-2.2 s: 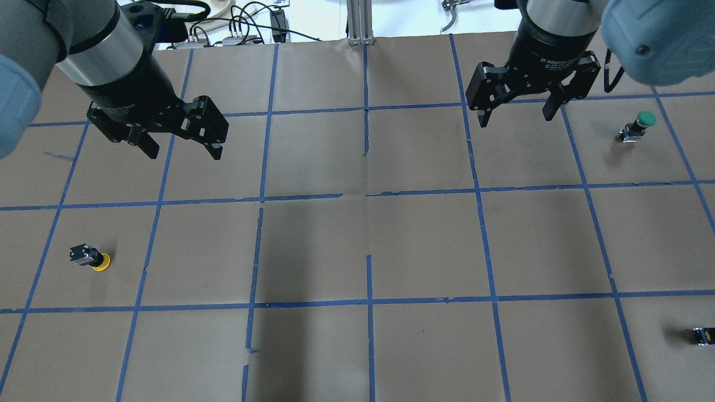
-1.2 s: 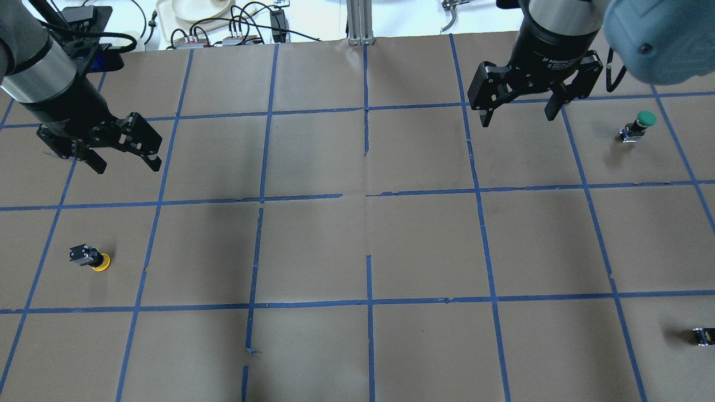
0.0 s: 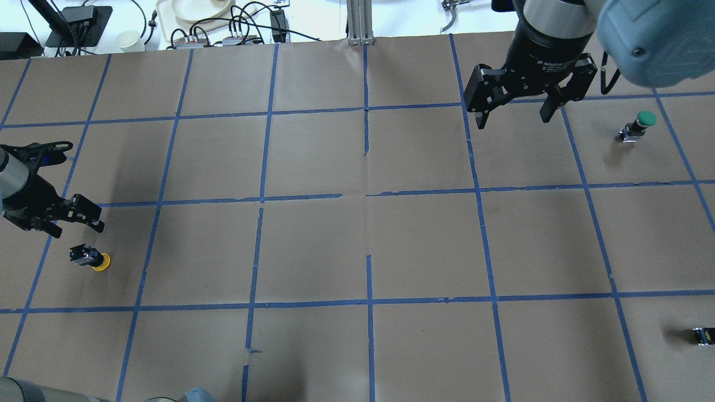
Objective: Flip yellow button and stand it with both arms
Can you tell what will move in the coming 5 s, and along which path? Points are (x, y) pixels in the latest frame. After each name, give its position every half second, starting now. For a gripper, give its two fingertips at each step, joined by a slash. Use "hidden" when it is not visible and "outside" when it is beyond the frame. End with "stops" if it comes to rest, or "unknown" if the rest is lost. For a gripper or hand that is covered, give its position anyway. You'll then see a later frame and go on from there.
yellow push button: (91, 258) (91, 258) (91, 258) (97, 252) (124, 244) (219, 226) (312, 188) (355, 164) (386, 147) (400, 140) (404, 135)
robot's left gripper: (60, 233)/(100, 227) (63, 246)/(100, 242) (76, 252)/(93, 249) (72, 246)/(89, 243) (104, 238)/(118, 233) (208, 218)/(218, 210) (299, 180)/(306, 168) (350, 163)/(355, 148) (370, 143)/(372, 124) (389, 146)/(392, 128) (391, 139)/(393, 120)
robot's right gripper: (482, 124)/(541, 118) (482, 124)/(541, 118) (482, 124)/(541, 118) (482, 123)/(542, 118) (482, 124)/(542, 118) (482, 124)/(541, 118) (489, 118)/(548, 121) (491, 110)/(538, 145) (481, 77)/(508, 140) (418, 72)/(437, 148) (409, 85)/(431, 161)

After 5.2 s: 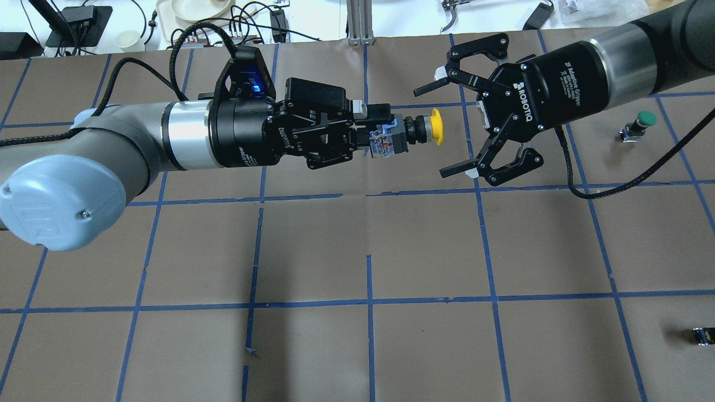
yellow push button: (406, 133) (406, 129) (406, 125) (406, 124) (406, 123) (406, 123) (406, 121) (435, 127) (491, 155) (536, 182) (576, 200)
robot's left gripper: (392, 134)/(393, 114) (392, 130)/(393, 109) (392, 127)/(392, 107) (392, 125)/(392, 105) (392, 125)/(393, 105) (393, 126)/(393, 105) (389, 133)/(389, 99) (376, 137)/(378, 89) (339, 153)/(358, 118) (288, 174)/(323, 156) (210, 159)/(258, 148)
robot's right gripper: (412, 97)/(436, 171) (414, 99)/(439, 173) (415, 95)/(438, 166) (414, 82)/(437, 157) (412, 83)/(432, 153) (408, 104)/(419, 139) (408, 101)/(418, 137) (429, 103)/(440, 133) (484, 144)/(502, 159) (537, 183)/(555, 181) (571, 202)/(583, 193)

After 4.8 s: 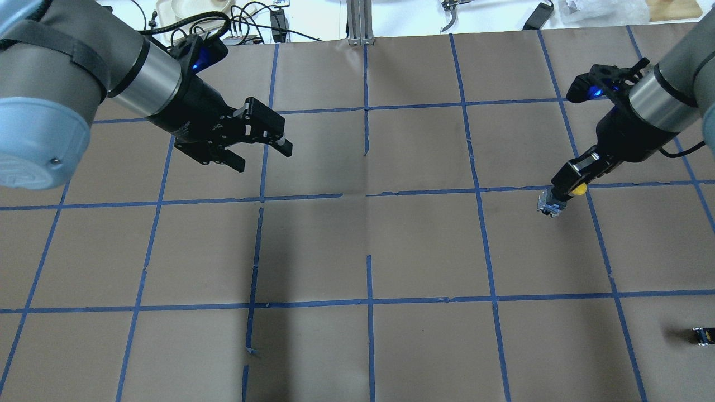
yellow push button: (561, 197) (596, 205) (634, 212) (665, 216) (681, 219) (678, 229) stops
robot's left gripper: (246, 167)/(289, 152) (175, 148)/(229, 142) (146, 136)/(206, 133) (146, 134)/(206, 132) (143, 134)/(203, 132) (144, 138)/(204, 135) stops
robot's right gripper: (554, 195)/(569, 189) (596, 208)/(604, 195) (639, 220)/(638, 203) (675, 223)/(666, 205) (689, 226)/(673, 212) (687, 235)/(671, 223) (698, 236)/(668, 213) outside/(688, 178) (714, 162)/(680, 121) (647, 114)/(624, 70) (571, 100)/(563, 57)

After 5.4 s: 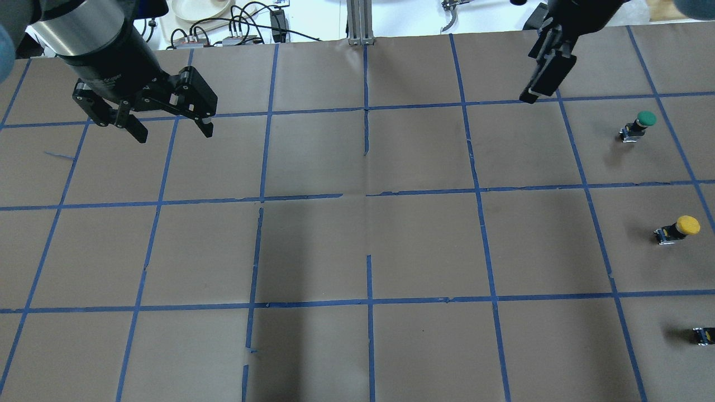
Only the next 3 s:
robot's right gripper: (526, 99)/(534, 58) (475, 102)/(511, 71) (484, 100)/(541, 86) (496, 107)/(559, 98) (494, 112)/(557, 103) stops

